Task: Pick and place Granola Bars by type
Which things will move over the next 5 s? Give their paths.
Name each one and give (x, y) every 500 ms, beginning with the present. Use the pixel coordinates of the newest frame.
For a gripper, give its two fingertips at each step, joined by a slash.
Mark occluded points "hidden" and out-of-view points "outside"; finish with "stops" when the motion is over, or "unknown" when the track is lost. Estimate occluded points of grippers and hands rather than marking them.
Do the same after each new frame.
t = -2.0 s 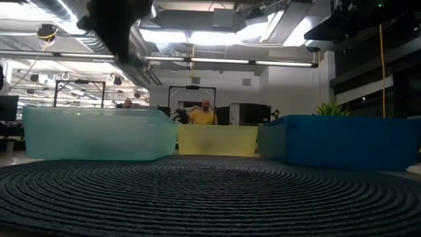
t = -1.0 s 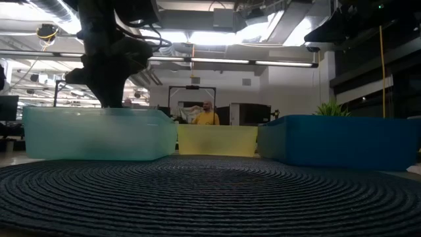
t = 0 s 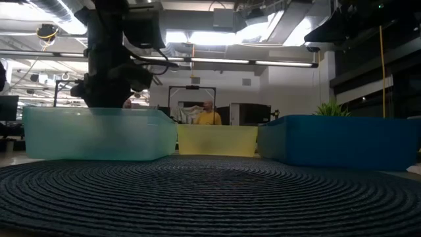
robot's left gripper: (106, 134)/(109, 134) (109, 131)/(116, 130) (139, 71)/(150, 68) (167, 51)/(179, 46) (162, 64)/(171, 62) (168, 106)/(177, 106) (163, 122)/(175, 123) (155, 122)/(170, 123) (149, 141)/(164, 145) (151, 148)/(163, 150) (154, 146)/(158, 147)

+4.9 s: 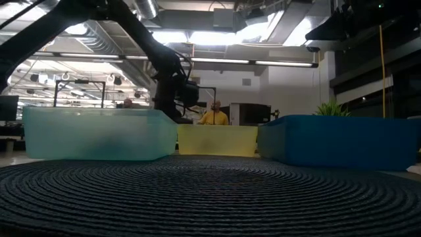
grey-white granola bar: hidden (172, 70) hidden hidden hidden hidden hidden (212, 5) (215, 7) stops
robot's left gripper: (154, 148)/(159, 149) (167, 109)/(168, 109) (196, 4)/(196, 3) outside outside outside outside (217, 9)/(217, 8) (220, 9)/(220, 8) stops
robot's right gripper: (306, 40)/(306, 41) (306, 40)/(306, 41) (306, 40)/(306, 41) (306, 40)/(306, 41) (306, 40)/(306, 41) (306, 40)/(306, 41) (305, 37)/(305, 37) (286, 26)/(287, 36) (262, 1)/(264, 23) outside/(233, 15) outside/(222, 3)

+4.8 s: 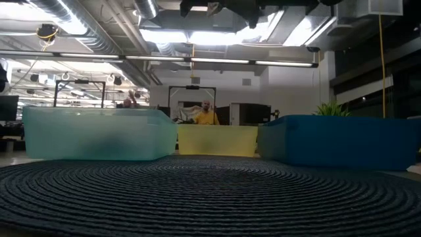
grey-white granola bar: (216, 6) (217, 6) (221, 8) (238, 21) (259, 30) (297, 39) (326, 91) (328, 109) hidden hidden hidden
robot's left gripper: (222, 7)/(222, 6) (222, 7)/(222, 6) (221, 8)/(222, 6) outside outside outside (212, 4)/outside stops
robot's right gripper: outside/(223, 6) outside outside outside (257, 13)/(257, 18) (292, 20)/(291, 26) (308, 81)/(309, 85) (311, 114)/(313, 117) (312, 133)/(314, 134) (297, 124)/(303, 130) (294, 74)/(294, 86)

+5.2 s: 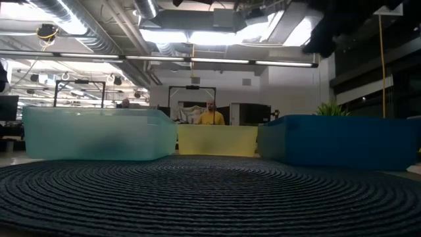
white and yellow granola bar: (417, 169) (417, 169) (417, 169) (417, 169) (417, 169) (417, 169) (417, 169) (406, 101) hidden hidden hidden
robot's left gripper: (212, 4)/outside (212, 4)/outside (205, 11)/(208, 3) (208, 1)/outside outside outside stops
robot's right gripper: (311, 40)/(302, 57) outside/(353, 28) outside/(417, 38) outside outside outside outside outside outside outside outside

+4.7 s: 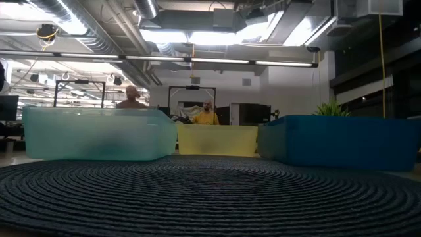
white and yellow granola bar: hidden hidden hidden (326, 60) (324, 98) (317, 113) hidden hidden hidden hidden hidden
robot's right gripper: outside outside (331, 38)/(331, 41) (334, 69)/(334, 71) (334, 106)/(334, 107) (328, 124)/(328, 124) (324, 139)/(324, 140) (329, 142)/(329, 143) (330, 142)/(331, 143) (330, 136)/(333, 138) (317, 95)/(321, 100)

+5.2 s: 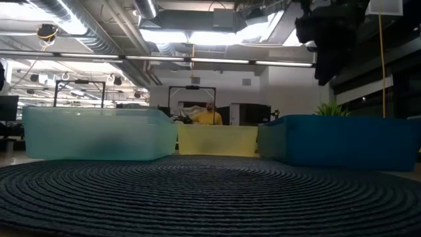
robot's right gripper: (318, 83)/(322, 89) (323, 69)/(326, 77) (336, 62)/(337, 73) (345, 60)/(344, 70) (396, 16)/(380, 36) outside outside outside outside outside outside

